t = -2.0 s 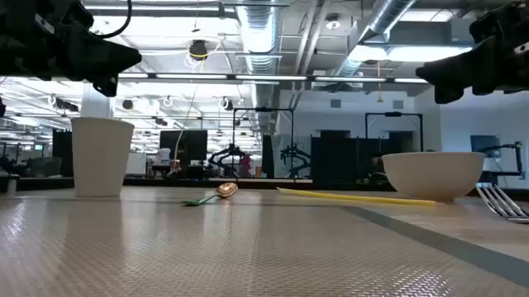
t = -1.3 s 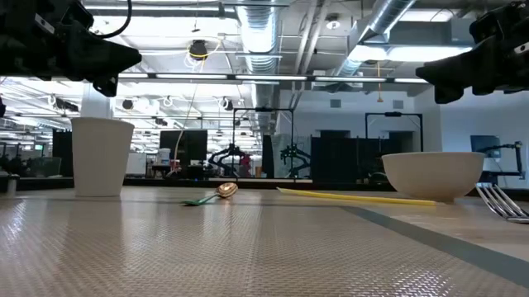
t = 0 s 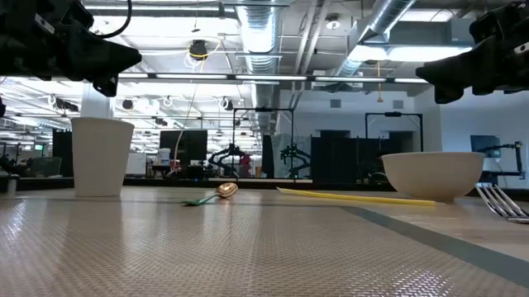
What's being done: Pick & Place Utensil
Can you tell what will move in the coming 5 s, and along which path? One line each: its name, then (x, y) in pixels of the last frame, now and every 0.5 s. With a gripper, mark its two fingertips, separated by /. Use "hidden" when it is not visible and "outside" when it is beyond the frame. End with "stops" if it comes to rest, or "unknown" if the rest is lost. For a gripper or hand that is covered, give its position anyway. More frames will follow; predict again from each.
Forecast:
robot's left gripper: (140, 57)/(138, 55) (140, 57)/(138, 55) (140, 57)/(138, 55) (140, 57)/(138, 55) (140, 57)/(138, 55) (140, 57)/(138, 55) (143, 57)/(141, 55) (145, 59)/(142, 56) (153, 27)/(146, 17) (168, 34)/(165, 26) (168, 34)/(165, 26)
robot's right gripper: (423, 68)/(416, 72) (423, 68)/(416, 72) (424, 68)/(416, 72) (424, 68)/(416, 72) (424, 68)/(416, 72) (423, 64)/(416, 69) (425, 41)/(417, 48) (408, 56)/(407, 62) (405, 24)/(403, 31) (357, 18)/(357, 24) (356, 52)/(357, 58)

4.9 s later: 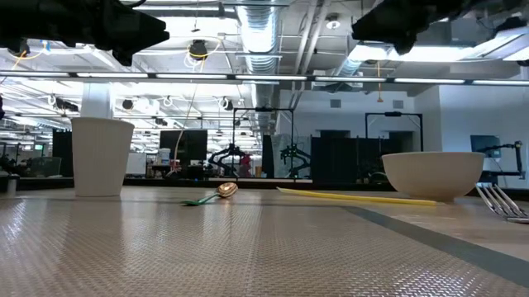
white ribbed bowl: (433, 176) (433, 176) (432, 176) (424, 174) (334, 90) (191, 35) (122, 58) (111, 113) (105, 141) stops
robot's left gripper: (168, 34)/(165, 26) (168, 34)/(165, 27) (168, 34)/(165, 27) (168, 34)/(165, 27) (168, 34)/(165, 27) (168, 34)/(165, 27) (168, 35)/(165, 28) (170, 42)/(167, 34) (173, 50)/(170, 43) stops
robot's right gripper: (352, 30)/(352, 36) (384, 129)/(387, 132) (383, 144)/(392, 146) (391, 164)/(396, 164) (327, 88)/(328, 89) outside outside (100, 74)/(101, 76) outside/(50, 12) outside outside

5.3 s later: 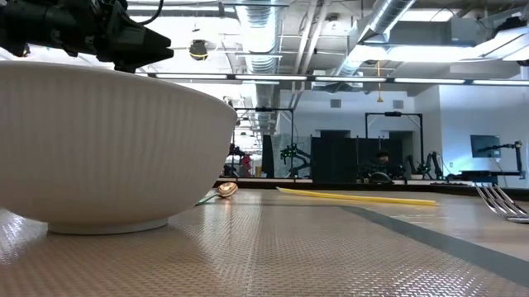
fork with orange handle: (512, 207) (512, 207) (512, 207) (512, 207) (512, 207) (512, 207) (514, 207) (496, 195) (285, 50) (185, 11) (165, 21)
robot's left gripper: (173, 51)/(170, 43) (173, 51)/(170, 42) (174, 37)/(171, 28) (174, 46)/(171, 38) (174, 48)/(171, 39) (173, 51)/(170, 42) stops
robot's right gripper: outside outside outside outside outside outside outside outside (353, 39)/(356, 41) outside (132, 5)/(135, 8)

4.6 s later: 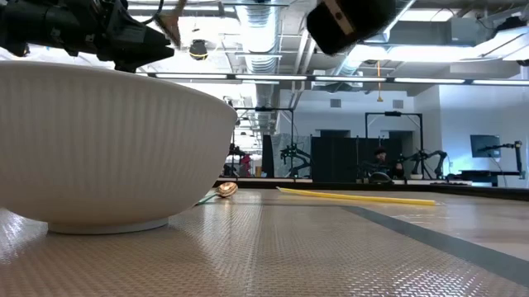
white ribbed bowl: (103, 144) (103, 144) (116, 134) (124, 134) (120, 146) stops
fork with orange handle: (173, 10) (163, 24) (169, 42) (173, 55) (164, 61) (166, 66) (184, 72) (184, 78) stops
robot's left gripper: (173, 51)/(170, 42) (174, 54)/(171, 45) (166, 40)/(159, 27) (101, 41)/(97, 37) (97, 95)/(97, 95) (114, 116)/(114, 116) (116, 112)/(116, 112) (116, 111)/(116, 111) (117, 107)/(117, 106) (115, 35)/(115, 35) outside
robot's right gripper: outside (137, 17)/(140, 20) (156, 65)/(159, 67) (157, 67)/(160, 70) (158, 49)/(161, 52) (160, 45)/(163, 48) (161, 47)/(174, 61) (164, 52)/(177, 66) outside (229, 80)/(237, 86) (208, 170)/(216, 173)

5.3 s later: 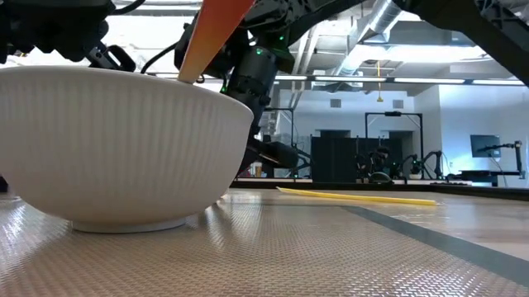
spoon with green handle: hidden hidden hidden hidden hidden hidden (212, 198) hidden (245, 71) (197, 53) (165, 61)
robot's left gripper: (111, 9)/(110, 9) (112, 10)/(112, 10) (113, 10)/(112, 9) (113, 9)/(112, 9) (113, 9)/(112, 9) (113, 8)/(112, 8) (113, 8)/(112, 8) (112, 10)/(112, 10) (101, 5)/(100, 5) outside outside
robot's right gripper: (203, 199)/(211, 201) (237, 197)/(242, 197) (197, 161)/(200, 162) (201, 162)/(210, 165) (199, 163)/(208, 165) (206, 200)/(214, 201) (203, 193)/(205, 194) (196, 133)/(196, 133) (223, 92)/(224, 92) (163, 56)/(164, 56) (157, 98)/(158, 99)

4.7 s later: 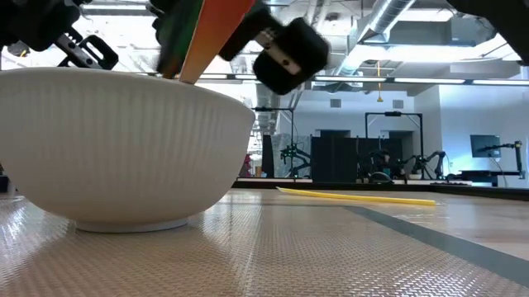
fork with orange handle: (188, 78) (188, 78) (188, 78) (184, 79) (201, 83) (207, 85) stops
spoon with green handle: (174, 59) (159, 63) (150, 63) (136, 68) (123, 72) stops
robot's right gripper: (171, 74)/(172, 75) (145, 99)/(145, 100) (144, 96)/(145, 96) (128, 143)/(129, 143) (117, 139)/(140, 149) (102, 114)/(126, 128) (152, 29)/(169, 46) outside outside outside outside

